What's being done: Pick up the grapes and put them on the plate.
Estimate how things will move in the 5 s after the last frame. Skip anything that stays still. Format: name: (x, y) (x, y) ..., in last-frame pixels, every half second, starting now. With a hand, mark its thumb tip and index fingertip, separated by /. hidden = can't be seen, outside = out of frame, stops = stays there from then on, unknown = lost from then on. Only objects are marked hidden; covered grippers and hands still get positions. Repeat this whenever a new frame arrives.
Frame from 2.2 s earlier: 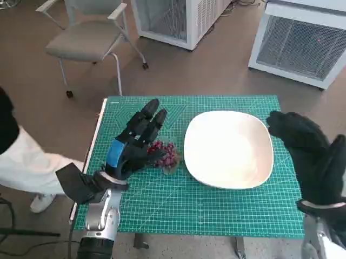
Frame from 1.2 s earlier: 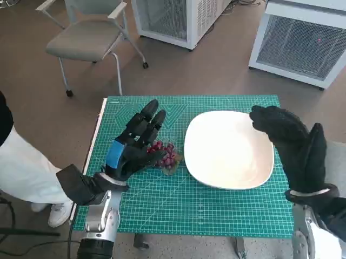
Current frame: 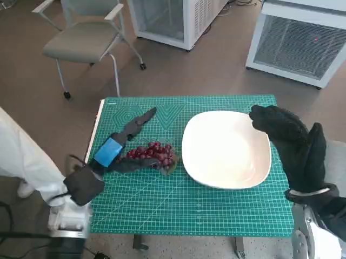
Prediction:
left robot hand: (157, 161)/(155, 109) (142, 162)/(150, 113) (151, 164)/(158, 121) (158, 164)/(164, 127) (159, 164)/(166, 130) (159, 164)/(167, 134) (159, 163)/(168, 138) (160, 162)/(169, 140) (160, 161)/(168, 138) stops
right robot hand: (317, 124)/(254, 107) (317, 125)/(252, 107) (318, 124)/(254, 107) (320, 125)/(255, 107) (320, 125)/(255, 107) (321, 126)/(255, 108) (323, 127)/(256, 108) (324, 128)/(257, 109) stops

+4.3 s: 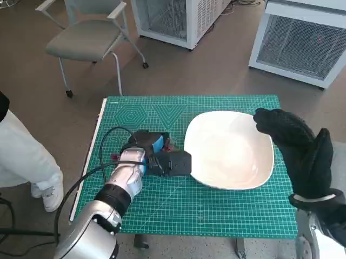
bunch of red grapes: (151, 153) (152, 152) (152, 152) (154, 150) (161, 140) (166, 134) (167, 135) (194, 133) (220, 136) (234, 136) (230, 140)
left robot hand: (161, 160)/(168, 137) (161, 159)/(168, 137) (161, 159)/(169, 136) (162, 157)/(170, 133) (171, 147)/(177, 119) (176, 144)/(182, 111) (177, 144)/(184, 111) (205, 142)/(211, 108) (231, 147)/(241, 112) (245, 148)/(256, 112) (241, 151)/(252, 120)
right robot hand: (324, 129)/(258, 110) (324, 129)/(258, 110) (324, 129)/(258, 110) (324, 129)/(258, 110) (326, 129)/(260, 110) (327, 129)/(260, 110) (328, 129)/(261, 109) (330, 131)/(263, 110) (336, 133)/(266, 110) (337, 135)/(268, 111) (338, 135)/(269, 112)

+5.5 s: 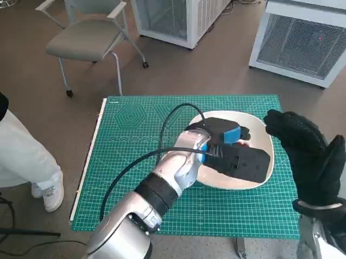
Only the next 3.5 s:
bunch of red grapes: (223, 156) (222, 159) (220, 161) stops
left robot hand: (238, 161)/(249, 137) (227, 154)/(239, 122) (217, 147)/(228, 108) (201, 140)/(209, 95) (169, 135)/(163, 88) (158, 140)/(152, 91) (159, 144)/(153, 96) (160, 146)/(156, 98)

